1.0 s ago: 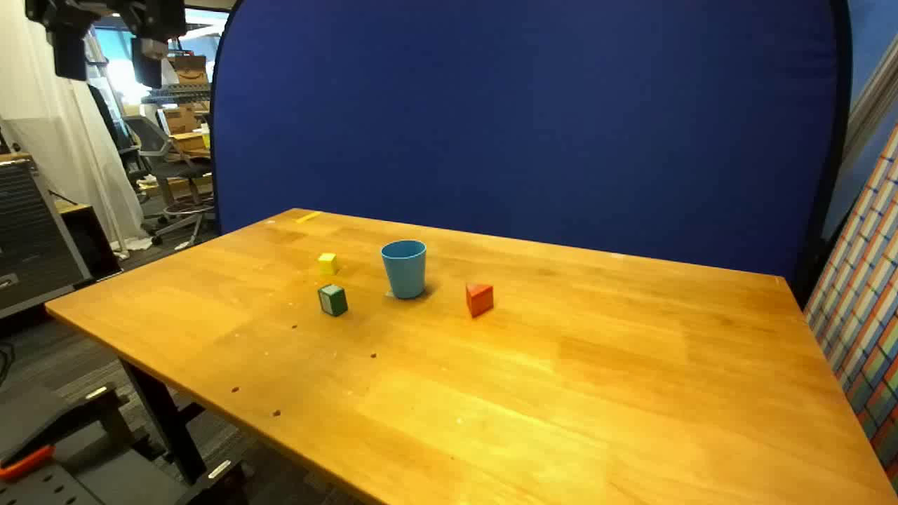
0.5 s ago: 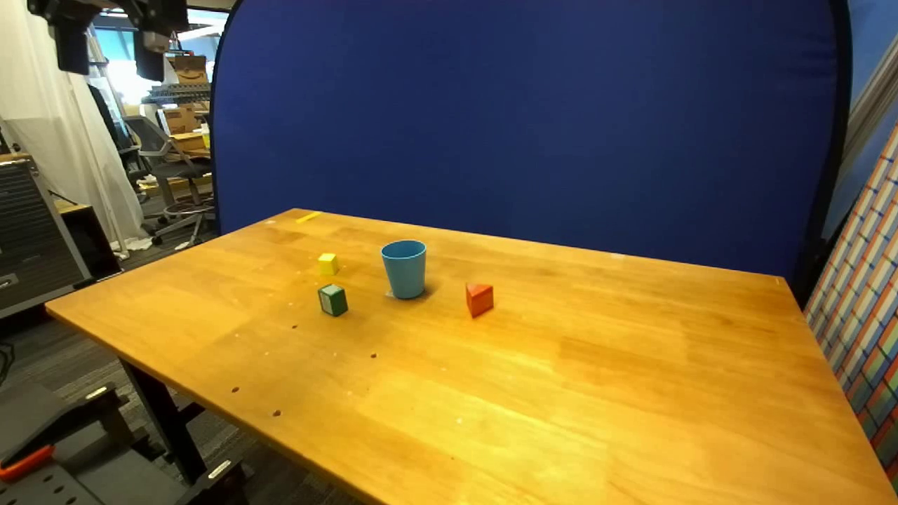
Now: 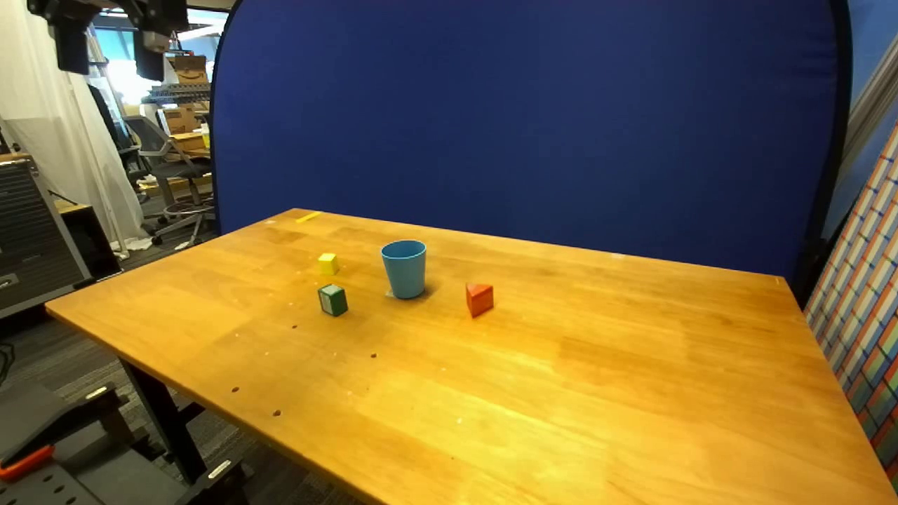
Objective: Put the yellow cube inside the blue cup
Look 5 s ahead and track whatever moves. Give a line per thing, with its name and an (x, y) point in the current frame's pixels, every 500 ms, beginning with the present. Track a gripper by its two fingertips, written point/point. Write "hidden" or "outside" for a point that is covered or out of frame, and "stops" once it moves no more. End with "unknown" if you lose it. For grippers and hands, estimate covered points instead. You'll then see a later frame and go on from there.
yellow cube: (328, 264) (328, 264) (328, 264) (328, 264) (328, 264) (328, 264) (330, 264) (345, 242) (373, 208) (384, 212) (380, 231)
gripper: (151, 77)/(80, 72) (154, 82)/(84, 76) (233, 163)/(179, 155) (280, 216)/(231, 211) (326, 236)/(281, 234) (348, 249)/(305, 246) (349, 271)/(319, 268) (348, 261)/(332, 260) (385, 209)/(369, 207) (393, 227)/(378, 222) (390, 250)/(368, 240)

